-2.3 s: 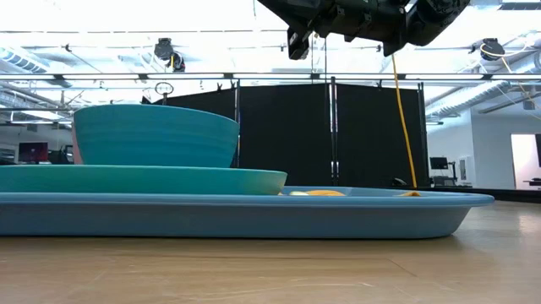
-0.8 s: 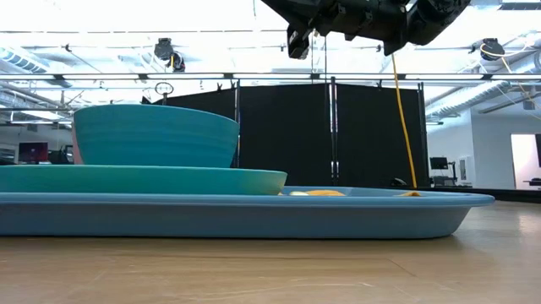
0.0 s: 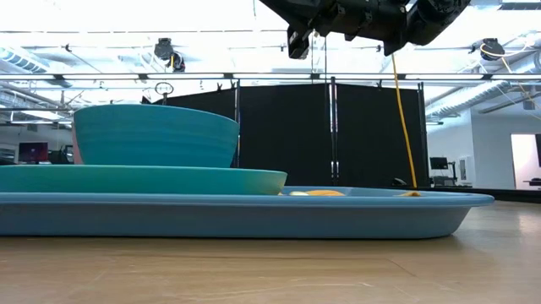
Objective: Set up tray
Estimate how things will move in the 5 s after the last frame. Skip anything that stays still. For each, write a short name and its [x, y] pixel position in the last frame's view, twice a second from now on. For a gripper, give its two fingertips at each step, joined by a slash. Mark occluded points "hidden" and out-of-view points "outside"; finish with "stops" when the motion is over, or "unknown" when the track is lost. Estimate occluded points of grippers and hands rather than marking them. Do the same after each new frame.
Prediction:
blue tray: [224, 212] [224, 212] [224, 212] [224, 212] [224, 212] [224, 212] [225, 212] [231, 212] [236, 212] stops
teal plate: [138, 181] [138, 181] [138, 181] [138, 181] [138, 181] [138, 181] [139, 181] [143, 181] [148, 181] stops
turquoise bowl: [156, 144] [156, 144] [156, 144] [156, 144] [156, 144] [156, 144] [156, 144] [161, 144] [165, 144] stops

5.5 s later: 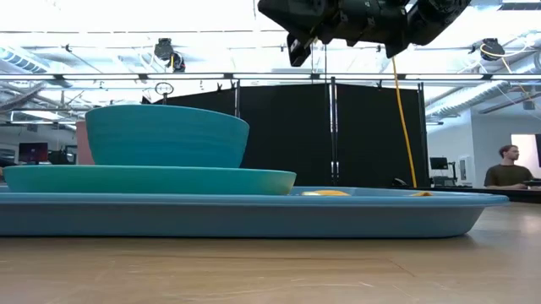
spoon with orange handle: [7, 105] [70, 81] [134, 57] [179, 41] [194, 38] [194, 40] [195, 42] [199, 40] [208, 35] [215, 30] [220, 28]
robot's left gripper: outside [63, 98]/[64, 98] [136, 79]/[137, 79] [186, 48]/[187, 48] [196, 35]/[197, 35] [197, 37]/[197, 37] [193, 42]/[194, 42] [194, 39]/[194, 39] [199, 40]/[199, 40] [205, 35]/[205, 35] [210, 32]/[210, 32]
robot's right gripper: [257, 0]/[257, 1] [261, 7]/[261, 7] [257, 12]/[256, 17] [235, 26]/[234, 46] [231, 19]/[230, 39] [232, 5]/[229, 28] outside/[229, 16] outside/[233, 19] outside/[261, 20] outside/[267, 17] outside/[266, 22]

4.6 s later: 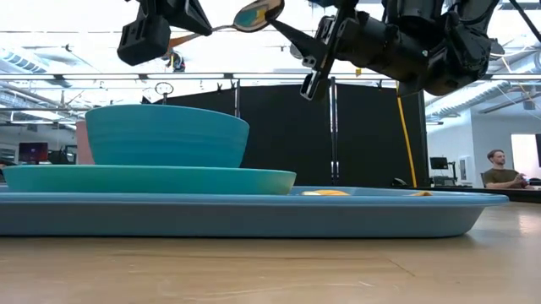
spoon with orange handle: [216, 29] [221, 28] [228, 26] [230, 12] [252, 25] [279, 44] [310, 56] [333, 57] [332, 49] [347, 66] [345, 83]
robot's left gripper: [206, 33]/[206, 33] [210, 31]/[210, 31] [217, 27]/[217, 27] [216, 35]/[216, 35] [200, 37]/[200, 38] [185, 36]/[186, 39] [175, 26]/[176, 28] [174, 25]/[175, 28] [171, 25]/[172, 27] [171, 21]/[174, 21] outside
robot's right gripper: outside/[267, 17] outside/[266, 23] [269, 14]/[267, 22] [268, 41]/[268, 41] [282, 58]/[282, 58] [330, 68]/[330, 68] [357, 51]/[357, 51] [388, 53]/[388, 53] [379, 47]/[379, 47] [397, 45]/[397, 45] [380, 50]/[380, 50]

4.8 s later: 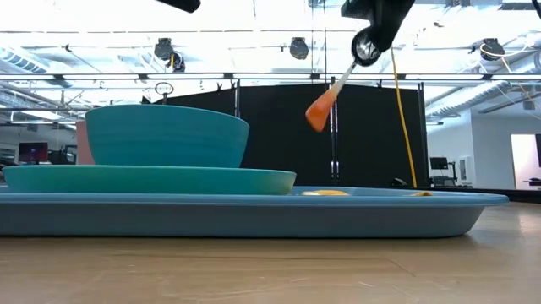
spoon with orange handle: [344, 79] [347, 89] [372, 108] [361, 90] [340, 64] [325, 46] [325, 52] [329, 30] hidden hidden hidden
robot's left gripper: [190, 14]/[194, 11] outside [303, 19]/[304, 16] [301, 34]/[303, 18] [300, 64]/[306, 22] [297, 72]/[304, 32] [297, 65]/[297, 62] [304, 42]/[304, 41] [304, 25]/[304, 24] outside outside
robot's right gripper: [385, 51]/[385, 51] [385, 52]/[385, 52] [410, 67]/[410, 67] [406, 59]/[406, 59] [392, 38]/[392, 38] [387, 34]/[387, 34] [388, 30]/[388, 30] [385, 23]/[381, 28] [399, 9]/[391, 24] outside outside

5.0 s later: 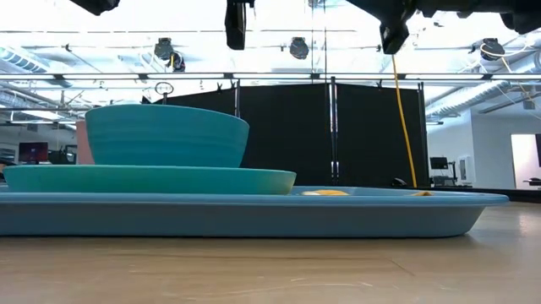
spoon with orange handle: hidden hidden hidden hidden [320, 0] [326, 0] [340, 24] [341, 79] [331, 133] [324, 148] [320, 158]
robot's left gripper: outside outside outside outside outside [319, 10]/outside [318, 16]/[320, 6] outside outside outside outside
robot's right gripper: outside outside outside outside outside outside [329, 23]/[329, 23] [339, 64]/[339, 64] [318, 126]/[318, 126] [311, 160]/[311, 160] [310, 159]/[310, 159]

